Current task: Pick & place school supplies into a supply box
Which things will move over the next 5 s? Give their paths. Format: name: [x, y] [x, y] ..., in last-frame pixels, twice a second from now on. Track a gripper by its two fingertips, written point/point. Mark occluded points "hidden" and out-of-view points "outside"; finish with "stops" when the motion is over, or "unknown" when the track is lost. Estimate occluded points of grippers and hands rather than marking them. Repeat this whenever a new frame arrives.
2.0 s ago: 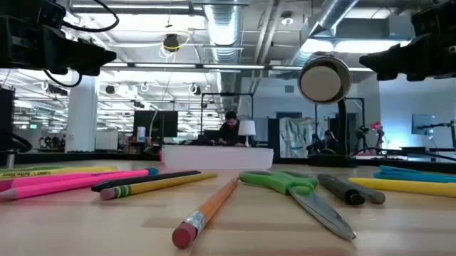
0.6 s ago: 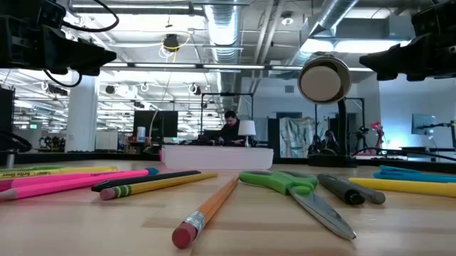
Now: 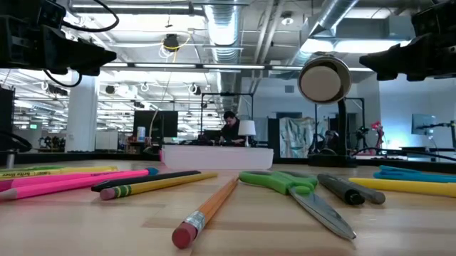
robot's left gripper: [114, 57]/[104, 54] [115, 46]/[105, 40] [116, 53]/[106, 46] [113, 14]/[104, 7] outside outside [147, 67]/[139, 60] [97, 108]/[97, 104] [37, 134]/[43, 133] [16, 155]/[20, 159] [19, 171]/[23, 174]
robot's right gripper: [367, 60]/[360, 62] [367, 59]/[360, 62] [368, 49]/[360, 56] outside/[366, 4] outside outside [290, 18]/[288, 21] [285, 52]/[282, 55] [279, 61]/[278, 63] stops

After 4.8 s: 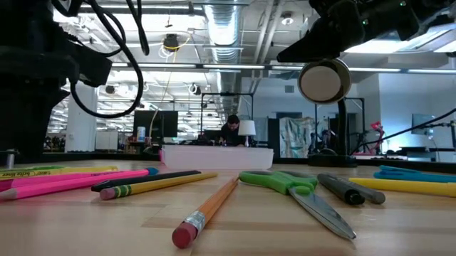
green pen: [26, 170] [26, 170] [26, 170] [26, 170] [47, 167] [81, 142] [154, 120] [201, 127] hidden hidden hidden
robot's left gripper: [28, 157]/[33, 160] [10, 177]/[14, 181] outside [21, 178]/[20, 179] [60, 171]/[59, 172] [82, 154]/[82, 155] [174, 107]/[174, 108] [204, 137]/[204, 137] [209, 134]/[210, 136] [218, 112]/[220, 114] [196, 84]/[194, 84]
robot's right gripper: [278, 57]/[276, 59] [278, 58]/[276, 60] [278, 58]/[276, 60] [279, 59]/[277, 61] [279, 60]/[277, 62] [279, 60]/[277, 62] [279, 60]/[277, 62] [282, 67]/[280, 69] [282, 70]/[281, 71] [291, 77]/[289, 80] [342, 108]/[341, 112]

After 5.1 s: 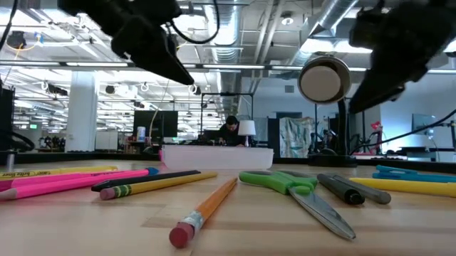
black pen: hidden hidden hidden hidden hidden hidden [348, 138] [286, 132] [231, 130] hidden hidden
robot's left gripper: [193, 83]/[190, 83] [179, 85]/[175, 88] [180, 83]/[176, 86] [180, 84]/[175, 86] [177, 88]/[173, 91] [175, 92]/[170, 95] [173, 93]/[170, 98] [157, 98]/[159, 106] [144, 91]/[145, 98] [139, 96]/[139, 103] [133, 110]/[129, 107]
robot's right gripper: [352, 107]/[351, 112] [418, 125]/[418, 131] [451, 166]/[451, 168] outside outside [401, 176]/[401, 175] [329, 119]/[329, 119] [255, 99]/[255, 98] [222, 129]/[222, 128] [217, 133]/[219, 128] [242, 104]/[243, 99]

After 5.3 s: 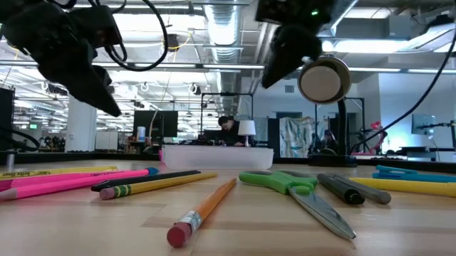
yellow highlighter: [54, 172] [54, 172] [54, 172] [55, 172] [56, 172] [57, 172] [58, 172] [65, 171] [76, 168] [80, 166] [84, 154]
robot's left gripper: [118, 114]/[112, 107] [89, 124]/[81, 114] [58, 172]/[45, 171] [46, 175]/[31, 182] [43, 179]/[28, 184] [51, 180]/[31, 185] [54, 180]/[45, 183] [61, 175]/[59, 177] [72, 170]/[71, 171] [73, 167]/[72, 168] [74, 164]/[74, 165]
robot's right gripper: [265, 88]/[264, 85] [305, 74]/[306, 72] [319, 47]/[319, 48] [323, 43]/[323, 44] [323, 43]/[323, 44] [323, 43]/[323, 44] [323, 43]/[323, 44] [324, 45]/[324, 46] [328, 51]/[328, 51] stops

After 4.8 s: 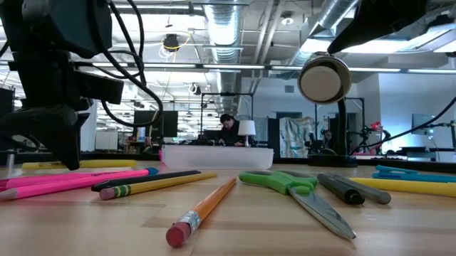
yellow highlighter: [79, 164] [92, 138] [158, 115] [205, 110] [214, 137] hidden hidden hidden hidden hidden hidden
robot's left gripper: [74, 165]/[73, 166] [88, 137]/[87, 138] [159, 107]/[159, 108] [204, 114]/[204, 114] [202, 121]/[202, 122] [201, 124]/[201, 127] [204, 123]/[200, 126] [201, 99]/[197, 104] [181, 99]/[179, 106] [181, 85]/[179, 92] [182, 84]/[180, 91]
robot's right gripper: [328, 51]/[328, 52] [328, 52]/[328, 52] [329, 53]/[329, 53] [329, 53]/[329, 53] [334, 52]/[333, 53] [335, 58]/[335, 60] [357, 132]/[358, 129] [385, 148]/[386, 148] [408, 153]/[411, 155] [445, 198]/[446, 194] outside

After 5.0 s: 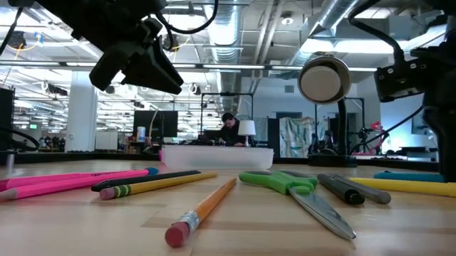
blue pen: [427, 178] [427, 179] [359, 146] [280, 111] [243, 116] [237, 118] [232, 114] hidden hidden hidden hidden
robot's left gripper: [182, 84]/[180, 91] [181, 84]/[179, 92] [175, 73]/[176, 82] [161, 94]/[161, 103] [138, 89]/[137, 98] [136, 86]/[136, 95] [136, 86]/[136, 95] [136, 89]/[135, 97] [137, 109]/[131, 112] [114, 138]/[103, 134] [92, 159]/[79, 158]
robot's right gripper: outside outside/[453, 190] [365, 158]/[363, 156] [277, 114]/[276, 112] [237, 116]/[237, 115] [232, 119]/[233, 118] [226, 114]/[227, 114] [226, 114]/[229, 114] [245, 122]/[245, 121] [259, 131]/[257, 129] [263, 108]/[261, 105]

